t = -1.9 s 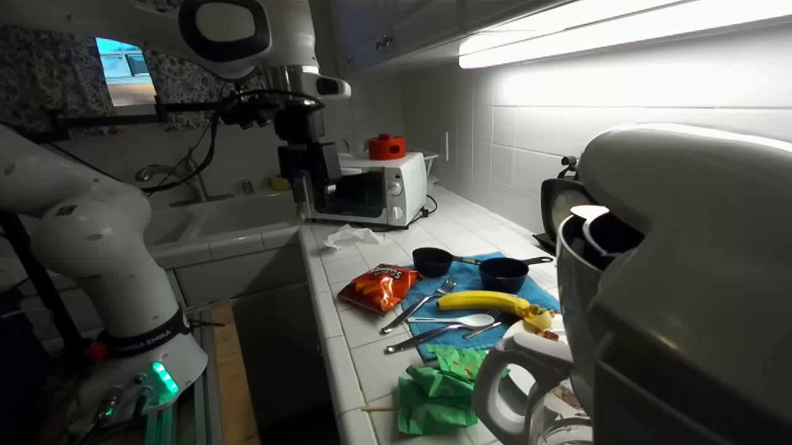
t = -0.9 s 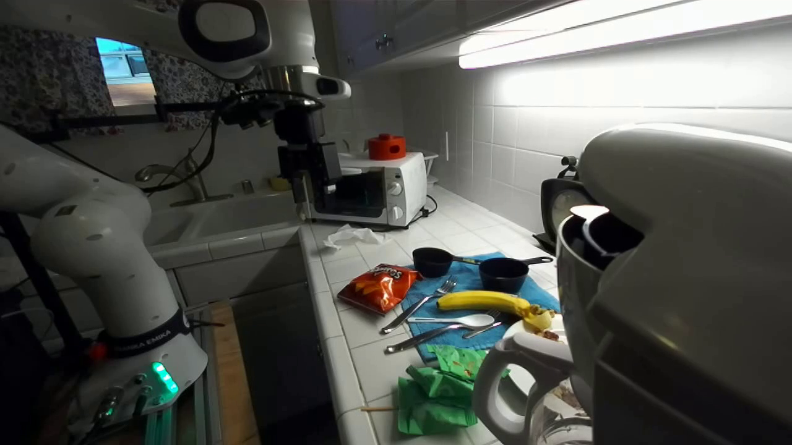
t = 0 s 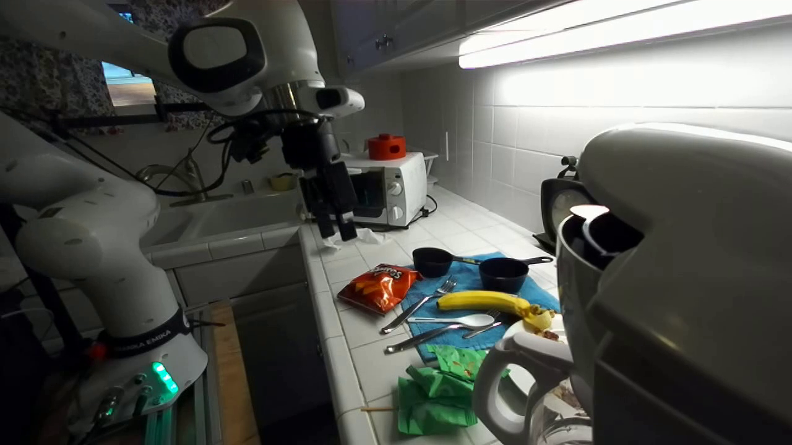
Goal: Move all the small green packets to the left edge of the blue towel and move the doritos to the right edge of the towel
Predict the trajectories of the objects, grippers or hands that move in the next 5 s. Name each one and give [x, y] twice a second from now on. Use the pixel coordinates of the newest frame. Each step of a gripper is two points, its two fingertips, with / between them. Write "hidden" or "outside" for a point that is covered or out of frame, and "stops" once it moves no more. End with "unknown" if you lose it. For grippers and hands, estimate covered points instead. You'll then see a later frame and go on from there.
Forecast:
gripper: [350, 238]/[331, 237] [351, 240]/[331, 239] [351, 240]/[331, 239] [355, 241]/[335, 239] [394, 279]/[371, 268] [398, 325]/[379, 299] [427, 333]/[403, 306] [445, 357]/[423, 327] [447, 366]/[434, 332] [443, 370]/[436, 345] [441, 366]/[439, 360]

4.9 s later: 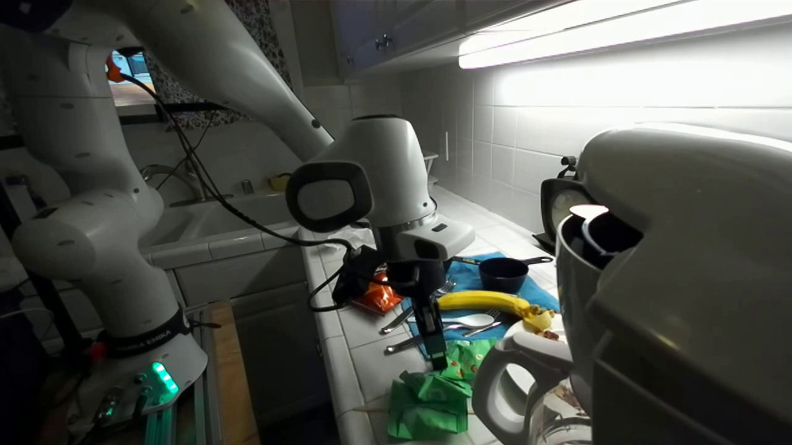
small green packet: [464, 361] [464, 361] [464, 361] [464, 361] [464, 361] [465, 362] [464, 361] [461, 334] [443, 281] [423, 248] [404, 235]
gripper: [441, 368]/[438, 357] [458, 364]/[454, 357] [475, 374]/[457, 352] [467, 374]/[444, 344] [463, 367]/[445, 344] [459, 366]/[453, 358] [459, 363]/[457, 361] [451, 335]/[449, 334] [434, 280]/[433, 279] [413, 249]/[412, 248] [397, 236]/[396, 236]

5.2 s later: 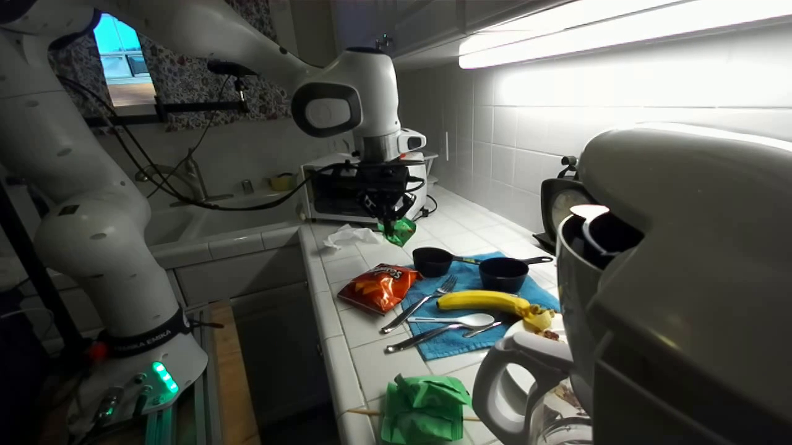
small green packet: [397, 230] [392, 232] [392, 245] [394, 255] [394, 255] [394, 255] hidden hidden hidden hidden [394, 255]
red Doritos bag: [379, 288] [379, 288] [379, 288] [379, 288] [379, 288] [379, 288] [378, 288] [378, 289] [385, 290] [401, 292] [416, 294]
gripper: [391, 234]/[390, 234] [384, 234]/[383, 234] [392, 235]/[380, 235] [416, 240]/[384, 239] [406, 268]/[370, 259] [392, 285]/[360, 269] [392, 288]/[361, 269] [394, 297]/[369, 283] [390, 292]/[380, 286] [403, 285]/[402, 284] [415, 287]/[414, 286]

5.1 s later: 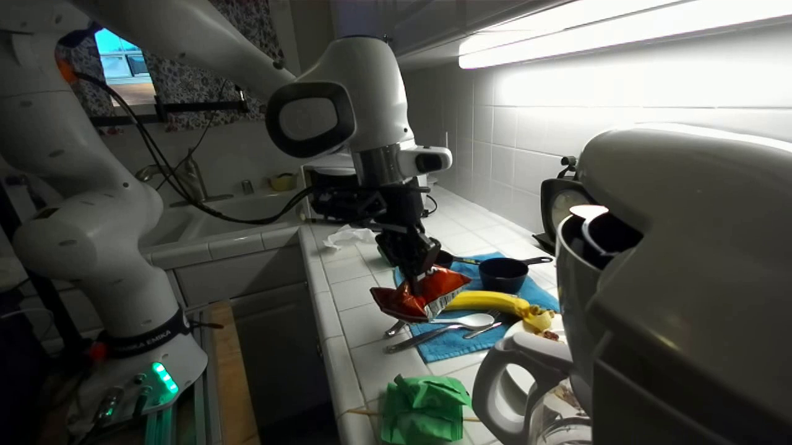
small green packet: [432, 392] [432, 392] [435, 396] [438, 399] [438, 399] [438, 398] [439, 396] [437, 387] [438, 321] [434, 262] [416, 233]
red Doritos bag: [420, 294] [433, 316] [431, 340] [421, 342] stops
gripper: [419, 293]/[417, 292] [433, 314]/[431, 313] [427, 342]/[418, 328] [386, 387]/[384, 351] [401, 406]/[398, 366] [423, 412]/[416, 370] [431, 403]/[425, 377] [433, 388]/[432, 380] [443, 335]/[441, 331] [436, 254]/[432, 252] [417, 233]/[412, 231]

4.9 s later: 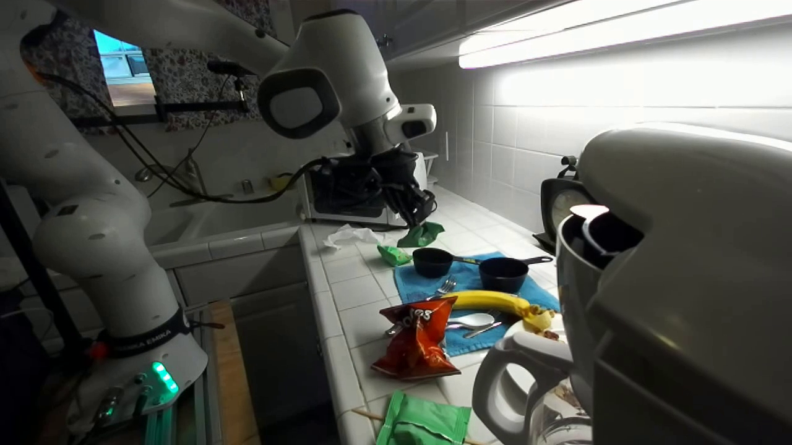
small green packet: [421, 235] [404, 229] [397, 240] [396, 269] [396, 269] [396, 269] [396, 269] [396, 269] [396, 269] hidden hidden
gripper: [423, 235]/[418, 233] [406, 229]/[401, 227] [401, 233]/[394, 230] [417, 239]/[390, 230] [431, 260]/[392, 251] [403, 311]/[375, 292] [405, 360]/[378, 333] [402, 388]/[374, 358] [416, 401]/[380, 373] [428, 419]/[386, 389] [435, 431]/[399, 403]

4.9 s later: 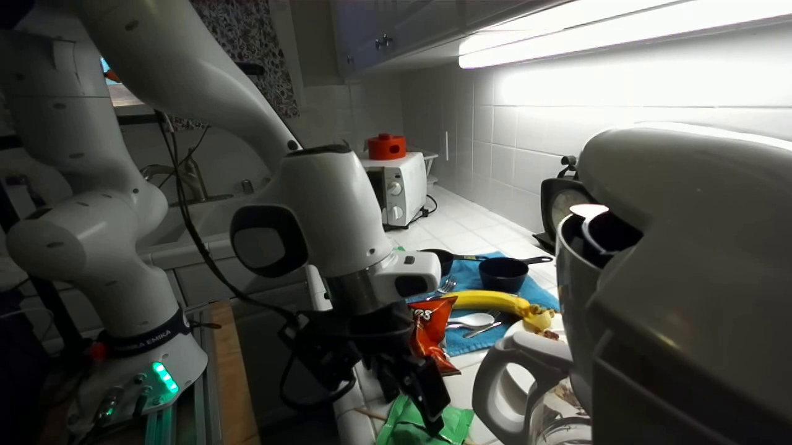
small green packet: [424, 425] [430, 428] [442, 431] [433, 364] [423, 297] [409, 259] [394, 243] [378, 250] [356, 271] [335, 288] [335, 288]
gripper: [435, 430]/[394, 399] [440, 427]/[418, 412] [450, 432]/[439, 423] [448, 385]/[437, 378] [434, 293]/[425, 290] [419, 249]/[410, 247] [400, 234]/[392, 232] [388, 234]/[379, 231] [395, 232]/[371, 225] [416, 230]/[383, 218] [404, 228]/[384, 213]

